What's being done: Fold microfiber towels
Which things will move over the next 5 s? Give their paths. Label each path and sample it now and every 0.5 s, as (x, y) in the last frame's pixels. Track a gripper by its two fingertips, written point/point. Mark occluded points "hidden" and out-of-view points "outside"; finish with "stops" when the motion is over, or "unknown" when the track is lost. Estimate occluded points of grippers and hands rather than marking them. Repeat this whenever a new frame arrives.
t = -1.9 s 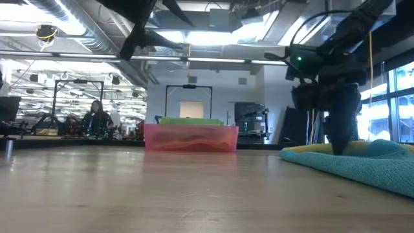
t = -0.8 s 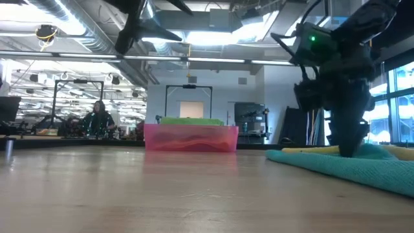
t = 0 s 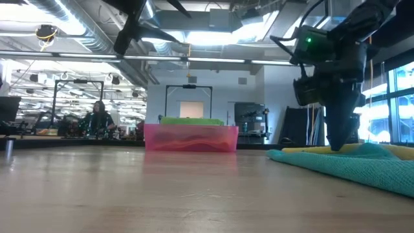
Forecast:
robot's right gripper: (331, 139)/(335, 151) (352, 150)/(356, 165) (349, 129)/(353, 152) (322, 114)/(327, 135) (302, 102)/(303, 110) (270, 83)/(270, 84) (348, 135)/(349, 144) (350, 126)/(351, 141) (331, 123)/(331, 125) (307, 111)/(307, 112) (293, 101)/(293, 101)

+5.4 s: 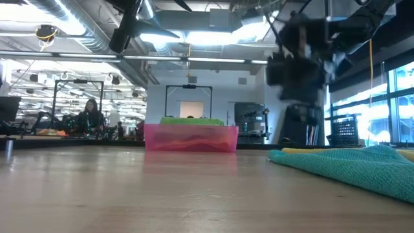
teal microfiber towel: (359, 168) (359, 168) (359, 168) (359, 166) (360, 162) (343, 142) (178, 170) (165, 172) (153, 175) (142, 176) (133, 176)
robot's left gripper: (181, 37)/(192, 14) (181, 37)/(192, 13) (181, 36)/(192, 13) (181, 36)/(192, 12) (181, 36)/(192, 12) (182, 35)/(193, 10) (171, 0)/outside outside (146, 23)/outside (143, 27)/(153, 0) (142, 28)/(153, 0)
robot's right gripper: (278, 98)/(278, 98) (337, 132)/(339, 144) (345, 137)/(344, 149) (362, 140)/(363, 156) (345, 137)/(346, 144) (263, 108)/(263, 108) (132, 97)/(132, 98) (151, 80)/(160, 106) (212, 124)/(214, 132) (278, 141)/(277, 157) (258, 135)/(256, 156)

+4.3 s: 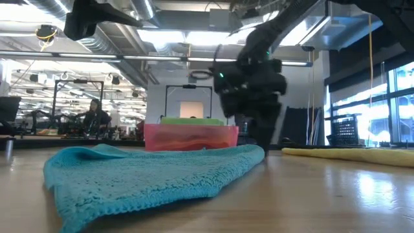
teal microfiber towel: (146, 176) (137, 176) (128, 176) (125, 176) (124, 175) (123, 175) (125, 175) (127, 175) stops
robot's left gripper: (144, 26)/outside (142, 28)/(153, 1) (142, 28)/(153, 0) (141, 27)/outside (141, 27)/outside (141, 27)/outside (142, 27)/(153, 0) (109, 99)/(114, 78) (74, 154)/(78, 149) (44, 142)/(51, 146) (62, 116)/(76, 113)
robot's right gripper: (262, 146)/(261, 156) (271, 142)/(270, 160) (239, 110)/(238, 135) (242, 127)/(243, 138) (261, 135)/(264, 153) (245, 137)/(249, 153) (252, 122)/(257, 145) (266, 128)/(269, 144) (284, 130)/(286, 146) (360, 151)/(358, 168) (316, 134)/(313, 146)

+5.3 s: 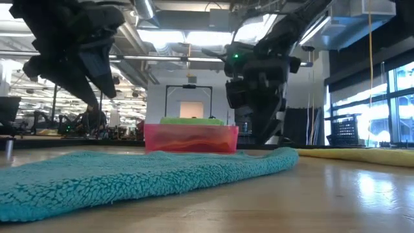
teal microfiber towel: (129, 176) (129, 176) (129, 176) (129, 176) (139, 173) (140, 173) (140, 173) (154, 165) (162, 160) (168, 156) (173, 151)
robot's left gripper: (96, 105)/(112, 98) (61, 113)/(73, 113) (75, 113)/(84, 113) (83, 119)/(87, 120) (89, 113)/(90, 105) (79, 140)/(82, 129) (91, 152)/(89, 144) (102, 151)/(99, 143) (120, 144)/(118, 136) (120, 144)/(118, 136) (95, 158)/(93, 149)
robot's right gripper: (256, 138)/(258, 147) (245, 139)/(241, 144) (250, 151)/(246, 157) (241, 154)/(240, 159) (247, 159)/(247, 160) (250, 160)/(250, 160) (246, 152)/(246, 152) (233, 116)/(233, 116) (231, 84)/(231, 84) (233, 72)/(233, 72) (237, 81)/(237, 81)

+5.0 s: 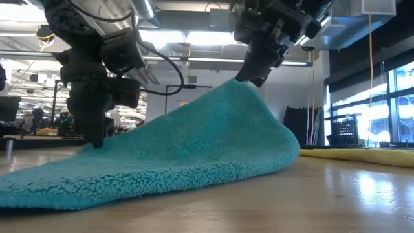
teal microfiber towel: (173, 151) (177, 154) (178, 156) (178, 156) (178, 156) (178, 155) (178, 156) (179, 156) (171, 159) (176, 126) (162, 122)
robot's left gripper: (95, 158)/(93, 149) (83, 159)/(83, 152) (98, 143)/(98, 143) (160, 117)/(157, 111) (157, 147)/(154, 136) (122, 150)/(118, 137) (108, 155)/(103, 144) (104, 153)/(104, 152) (109, 144)/(109, 144) (153, 78)/(153, 78) (175, 56)/(175, 56)
robot's right gripper: (237, 81)/(237, 81) (249, 90)/(249, 91) (250, 91)/(249, 91) (248, 89)/(248, 89) (247, 87)/(247, 87) (250, 89)/(250, 89) (251, 89)/(250, 89) (251, 89)/(251, 89) (247, 98)/(247, 98) (210, 36)/(210, 36) (178, 32)/(178, 33)

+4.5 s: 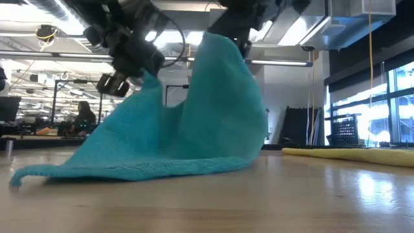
teal microfiber towel: (176, 126) (162, 122) (166, 125) (166, 126) (168, 124) (172, 120) (179, 116) (195, 104) (208, 102) (204, 109) (201, 111)
robot's left gripper: (153, 78)/(153, 78) (175, 56)/(175, 56) (180, 50)/(180, 50) (180, 53)/(180, 53) (180, 57)/(180, 57) (189, 55)/(189, 55) (194, 56)/(194, 56) (208, 21)/(208, 21) stops
robot's right gripper: (210, 36)/(210, 36) (178, 32)/(178, 33) (185, 53)/(185, 53) (190, 57)/(190, 57) (180, 48)/(181, 48) (180, 46)/(180, 46) (182, 49)/(182, 49) (187, 56)/(189, 63) (207, 30)/(208, 36) (229, 28)/(229, 32) (196, 45)/(200, 48)

